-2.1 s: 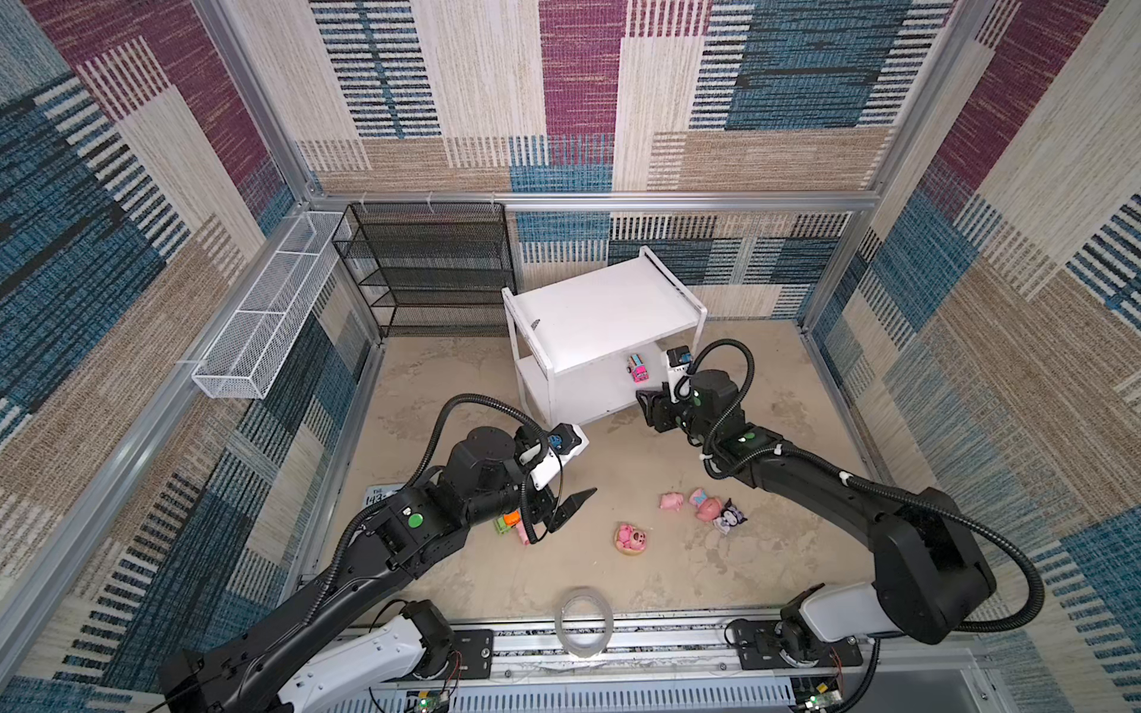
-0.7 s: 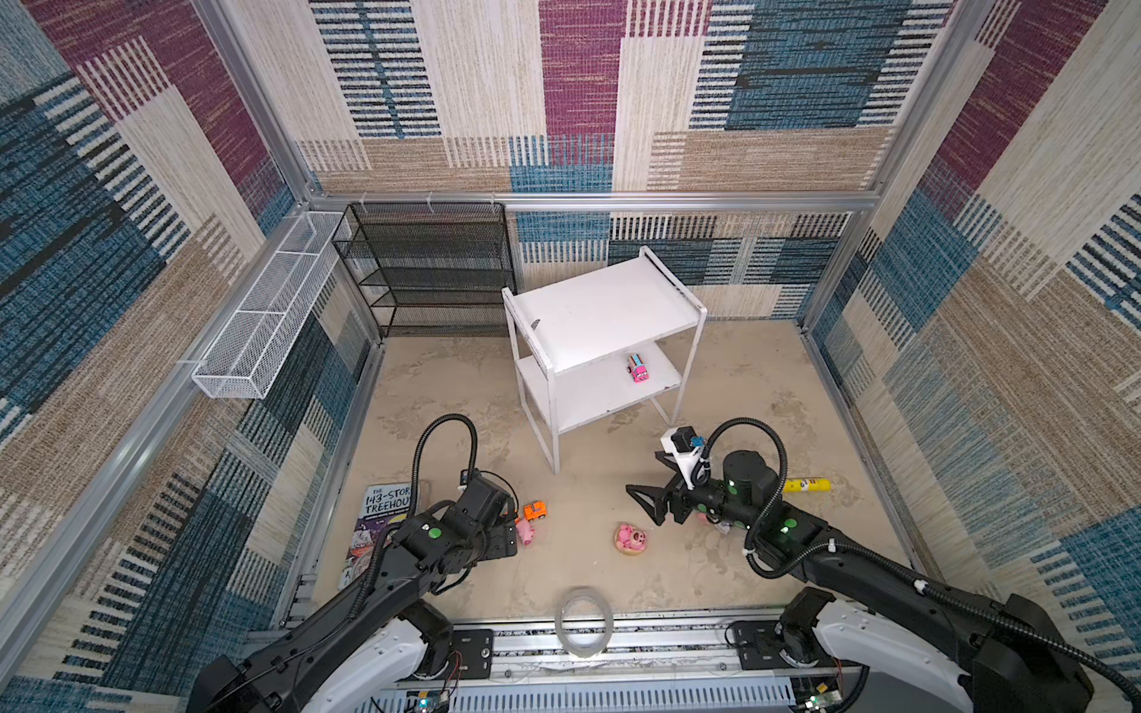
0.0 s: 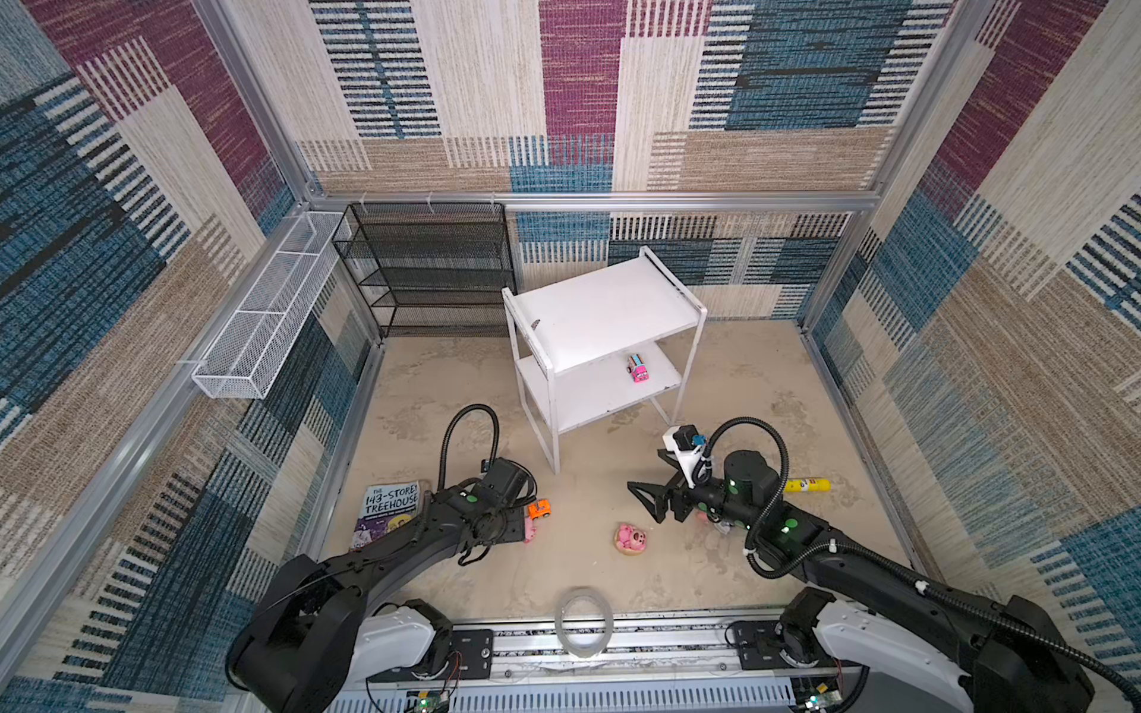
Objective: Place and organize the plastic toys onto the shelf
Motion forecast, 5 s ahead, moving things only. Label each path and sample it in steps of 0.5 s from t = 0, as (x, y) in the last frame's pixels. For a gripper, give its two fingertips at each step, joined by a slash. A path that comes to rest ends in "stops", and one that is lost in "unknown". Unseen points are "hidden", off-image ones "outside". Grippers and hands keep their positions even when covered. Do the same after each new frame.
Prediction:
green and orange toy truck: hidden hidden hidden hidden hidden hidden hidden hidden hidden (541, 488) (591, 458)
robot's left gripper: (485, 529)/(517, 525) (499, 520)/(518, 519) (506, 519)/(519, 519) (521, 513)/(542, 510) (521, 505)/(549, 499) (452, 500)/(501, 483) (433, 507)/(482, 485) (431, 506)/(480, 483) (432, 504)/(481, 482) (431, 493)/(480, 474) (487, 462)/(533, 468)
robot's right gripper: (628, 485)/(657, 455) (626, 484)/(654, 453) (623, 486)/(650, 454) (624, 490)/(649, 458) (601, 519)/(623, 486) (538, 514)/(560, 492) (516, 507)/(536, 489) (521, 507)/(538, 492) (523, 503)/(533, 494) (538, 498)/(546, 489) (591, 476)/(601, 468)

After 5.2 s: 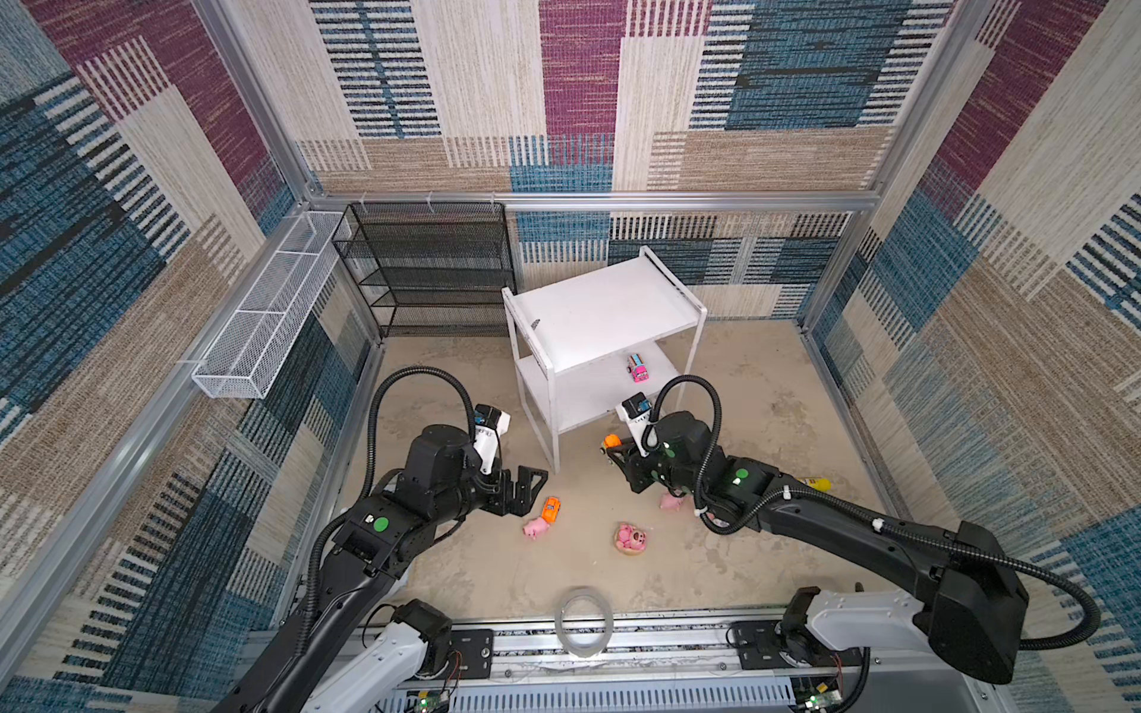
green and orange toy truck: (611, 446) (615, 450) (608, 504) (606, 523) (608, 527) (608, 526) (604, 526) (605, 501) (616, 433) (619, 410) (620, 396)
robot's left gripper: (502, 463)/(546, 476) (545, 468)/(581, 494) (590, 502)/(604, 539) (601, 520)/(607, 545) (604, 528)/(606, 538) (600, 526)/(603, 537) (596, 525)/(598, 537) (586, 503)/(600, 551) (567, 486)/(591, 537) stops
robot's right gripper: (608, 452)/(617, 446) (612, 449)/(619, 440) (612, 515)/(611, 503) (614, 532)/(610, 519) (613, 537)/(608, 516) (620, 547)/(613, 520) (611, 548)/(606, 530) (606, 530)/(604, 516) (614, 448)/(624, 439) (616, 420)/(629, 414) (616, 409)/(628, 405)

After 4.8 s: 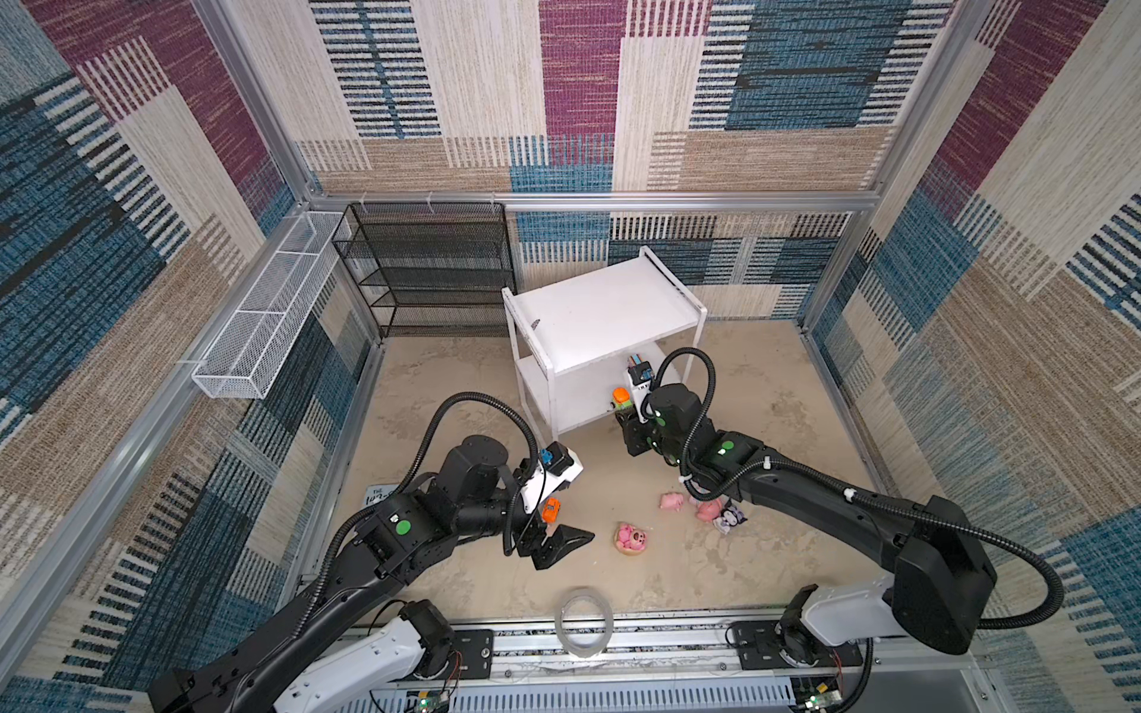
green and orange toy truck: (620, 399) (619, 392) (620, 387) (619, 383) (620, 379) (620, 376) (620, 376) (620, 380) (625, 384) (621, 384) (617, 379)
robot's right gripper: (617, 414)/(629, 409) (614, 406)/(626, 401) (616, 400)/(628, 397) (615, 395)/(628, 392) (614, 390)/(627, 387) (616, 386)/(628, 384) (615, 388)/(629, 385) (616, 389)/(632, 386) (619, 394)/(637, 390) (620, 395)/(632, 392) (613, 386)/(625, 384)

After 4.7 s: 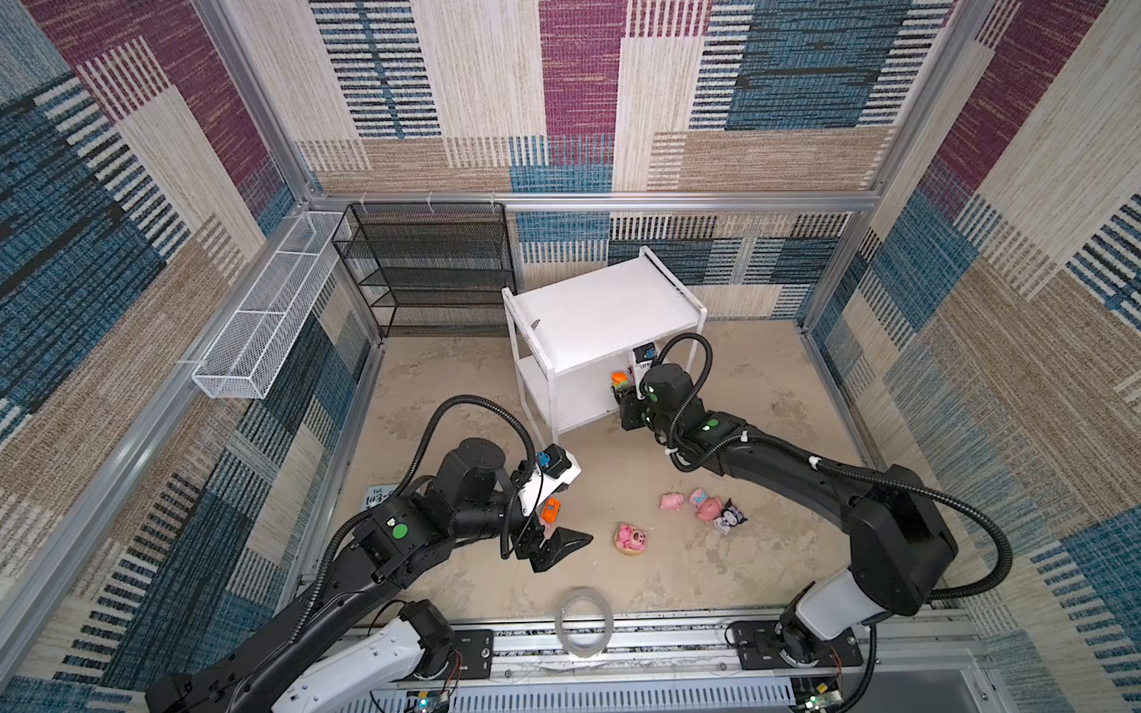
green and orange toy truck: (619, 383) (615, 376) (617, 378) (617, 378) (619, 380) hidden hidden (656, 474) stops
robot's right gripper: (617, 393)/(629, 390) (612, 384)/(624, 382) (611, 385)/(628, 382) (611, 386)/(630, 383) (609, 387)/(630, 383) (614, 392)/(636, 387) (623, 401)/(648, 395) (638, 415)/(665, 408) (659, 471)/(684, 470) (657, 478)/(682, 477) (648, 476)/(672, 474)

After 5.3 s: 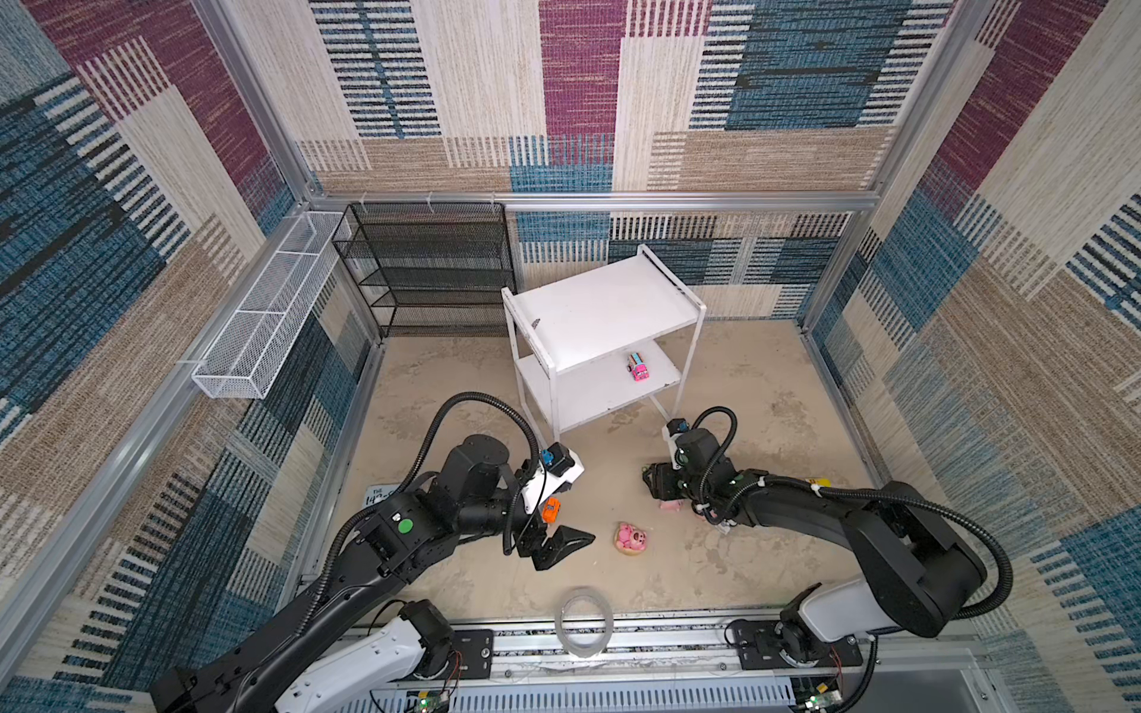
green and orange toy truck: (654, 476) (649, 478) (645, 476) (620, 481) (597, 519) (606, 533) (606, 533) (601, 521) (601, 495) (615, 482) (623, 479)
robot's left gripper: (570, 488)/(592, 539) (570, 488)/(592, 539) (570, 488)/(592, 539) (577, 495)/(596, 546) (582, 504)/(597, 555) (591, 518)/(600, 553) (595, 527)/(601, 553) (591, 525)/(595, 539) (590, 495)/(600, 508) (600, 488)/(613, 499) (604, 482)/(617, 492)
robot's right gripper: (645, 476)/(668, 474) (638, 478)/(659, 475) (639, 477)/(649, 475) (622, 488)/(628, 480) (604, 524)/(602, 510) (612, 542)/(608, 527) (612, 545)/(608, 530) (614, 545)/(608, 506) (608, 501)/(626, 482) (609, 473)/(627, 468) (605, 472)/(623, 471)

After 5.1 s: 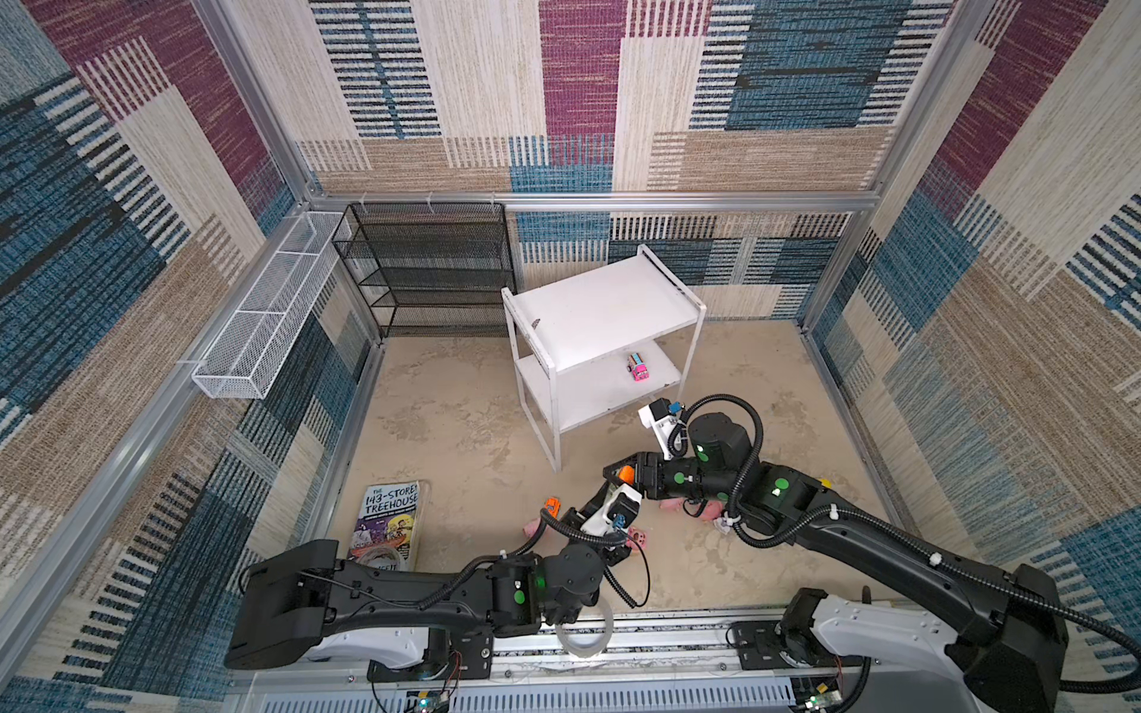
green and orange toy truck: (624, 479) (627, 480) (630, 475) (631, 470) (631, 472) hidden hidden hidden hidden (649, 492) hidden
robot's left gripper: (611, 483)/(624, 492) (618, 480)/(631, 487) (628, 474)/(640, 479) (625, 470)/(637, 476) (611, 465)/(643, 479) (560, 463)/(614, 489) (521, 459)/(573, 496) stops
robot's right gripper: (604, 473)/(618, 473) (605, 467)/(617, 468) (605, 469)/(623, 471) (610, 464)/(625, 466) (611, 463)/(621, 464) (637, 467)/(647, 467) (635, 482)/(645, 480) (629, 486)/(649, 481) (635, 490)/(665, 481) (615, 477)/(645, 466) (630, 486)/(661, 479)

